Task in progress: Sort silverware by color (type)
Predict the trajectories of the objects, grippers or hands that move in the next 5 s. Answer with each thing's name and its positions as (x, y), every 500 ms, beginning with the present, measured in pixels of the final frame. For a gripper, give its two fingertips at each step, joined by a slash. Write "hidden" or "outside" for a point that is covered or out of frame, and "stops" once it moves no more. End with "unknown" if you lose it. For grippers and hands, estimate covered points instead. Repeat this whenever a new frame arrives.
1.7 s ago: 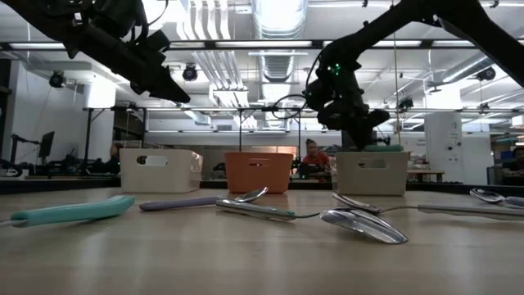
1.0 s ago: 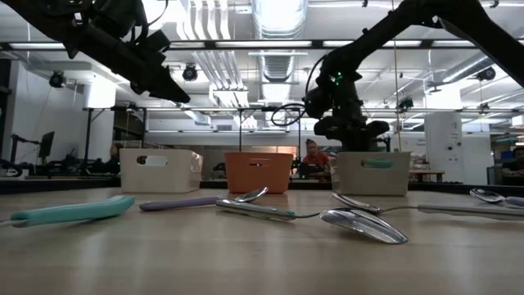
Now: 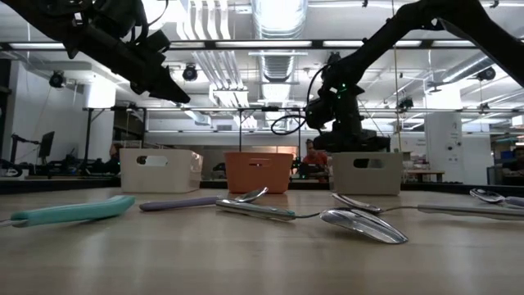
purple-handled spoon: (204, 201) (204, 201) (204, 201) (204, 201) (204, 201) (204, 201) (203, 200) (197, 199) (190, 198) (185, 197) (182, 196)
robot's left gripper: (186, 101)/(187, 100) (185, 101)/(188, 100) (180, 119)/(183, 113) (191, 74)/(193, 65) (203, 119)/(206, 112) (238, 148)/(243, 144) (235, 179)/(239, 178) (212, 190)/(216, 192) (197, 201)/(199, 203) (198, 196)/(199, 196) (206, 168)/(206, 168)
robot's right gripper: (354, 180)/(360, 180) (340, 156)/(348, 157) (313, 116)/(318, 119) (301, 82)/(304, 87) (305, 89)/(307, 93) (304, 85)/(306, 90) (304, 85)/(305, 89) (304, 86)/(306, 90) (302, 81)/(303, 85) (302, 77)/(302, 82) (302, 76)/(302, 80)

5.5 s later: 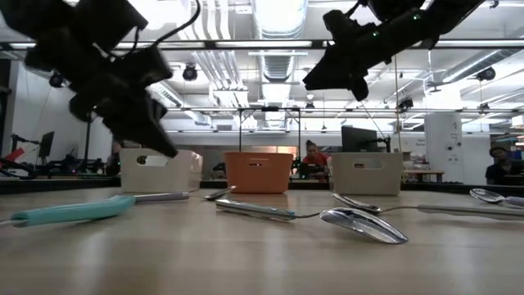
purple-handled spoon: (179, 196) (179, 196) (179, 196) (179, 196) (180, 196) (184, 196) (190, 146) (194, 100) (192, 91) (187, 92) (185, 95)
robot's left gripper: (173, 154)/(173, 154) (175, 170)/(175, 170) (184, 186)/(183, 187) (180, 187)/(179, 190) (178, 204)/(178, 209) (179, 207)/(179, 208) (201, 153)/(201, 153) (199, 86)/(200, 86) (195, 91)/(196, 92) (182, 87)/(183, 87) (187, 97)/(188, 97)
robot's right gripper: (302, 81)/(304, 85) (302, 81)/(304, 85) (304, 85)/(307, 90) (305, 86)/(307, 91) (307, 91)/(309, 95) (307, 91)/(309, 95) (299, 101)/(302, 105) (252, 75)/(257, 85) (212, 78)/(219, 89) (211, 70)/(218, 81) (200, 66)/(207, 74)

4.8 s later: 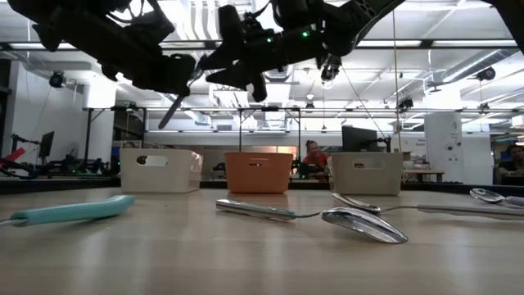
purple-handled spoon: (184, 93) (187, 99) (204, 111) (228, 111) (234, 101) (228, 91) (220, 77) (216, 68) (211, 59) (210, 59) (226, 89)
robot's left gripper: (184, 91)/(185, 92) (188, 99)/(190, 99) (196, 97)/(199, 97) (215, 92)/(218, 88) (238, 102)/(244, 94) (241, 110)/(241, 110) (227, 87)/(228, 87) (214, 68)/(215, 68) (216, 72)/(216, 72) (217, 71)/(217, 71) (212, 57)/(219, 53)
robot's right gripper: (201, 64)/(207, 73) (204, 72)/(209, 76) (207, 82)/(207, 82) (227, 78)/(228, 78) (222, 46)/(222, 46) (222, 45)/(222, 46) (232, 31)/(236, 34) (219, 34)/(224, 39) (203, 32)/(210, 39) (200, 39)/(203, 41) (223, 56)/(224, 56)

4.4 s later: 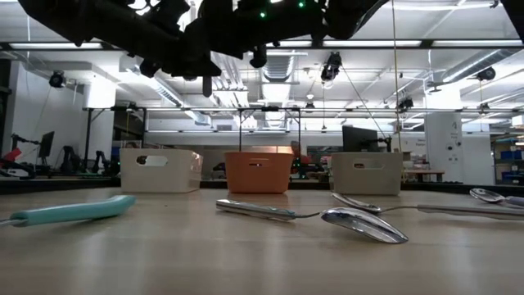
purple-handled spoon: (207, 52) (223, 83) (239, 113) (251, 137) (255, 148) (257, 153) (256, 159) hidden hidden hidden hidden
robot's left gripper: (217, 71)/(217, 71) (216, 64)/(221, 61) (193, 39)/(201, 38) (178, 48)/(186, 50) (178, 48)/(187, 50) (178, 48)/(187, 50) (178, 48)/(187, 50) (178, 48)/(187, 50) (178, 48)/(187, 50) (178, 48)/(187, 50) (182, 58)/(189, 51)
robot's right gripper: (198, 37)/(203, 42) (213, 47)/(214, 47) (236, 97)/(237, 98) (245, 146)/(246, 146) (248, 148)/(249, 149) (252, 152)/(254, 152) (247, 155)/(248, 156) (248, 169)/(250, 170) (246, 172)/(249, 174) (241, 147)/(249, 151) (243, 99)/(248, 101)

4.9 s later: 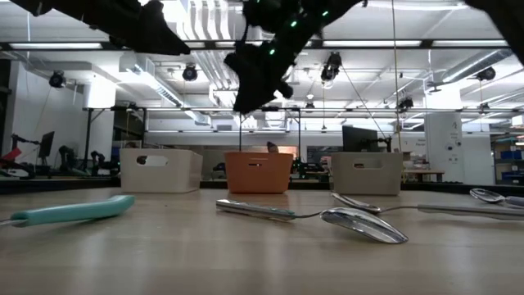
teal-handled spoon: hidden hidden hidden hidden hidden hidden hidden hidden (64, 133) (116, 117) (168, 101)
robot's left gripper: (179, 52)/(188, 50) (125, 120)/(135, 93) outside outside outside outside outside outside (117, 114)/(117, 114) (200, 56)/(200, 56) (185, 85)/(185, 85)
robot's right gripper: (237, 109)/(244, 110) (265, 60)/(268, 63) (272, 53)/(275, 56) (271, 57)/(274, 59) (271, 57)/(274, 59) (273, 63)/(276, 65) (277, 68)/(279, 70) (284, 62)/(286, 64) (271, 52)/(273, 56) (229, 42)/(235, 57) (212, 41)/(219, 59)

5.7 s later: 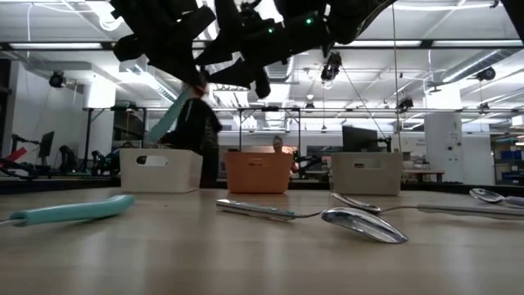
teal-handled spoon: (178, 107) (197, 100) (198, 131) (198, 165) (198, 193) (195, 193) (196, 193) (224, 180) (277, 156) (329, 132) hidden
robot's left gripper: (197, 83)/(197, 83) (200, 82)/(200, 82) (200, 80)/(200, 80) (148, 92)/(148, 92) (145, 45)/(145, 45) (139, 34)/(139, 34) (130, 50)/(130, 50) (130, 44)/(130, 44) (130, 43)/(130, 43) (123, 69)/(123, 69) (124, 68)/(124, 68)
robot's right gripper: (197, 60)/(208, 75) (188, 71)/(197, 79) (197, 86)/(197, 86) (204, 123)/(204, 123) (189, 160)/(188, 160) (199, 186)/(195, 185) (193, 205)/(191, 203) (198, 170)/(198, 171) (248, 119)/(249, 120) (321, 133)/(322, 134) (348, 154)/(349, 154)

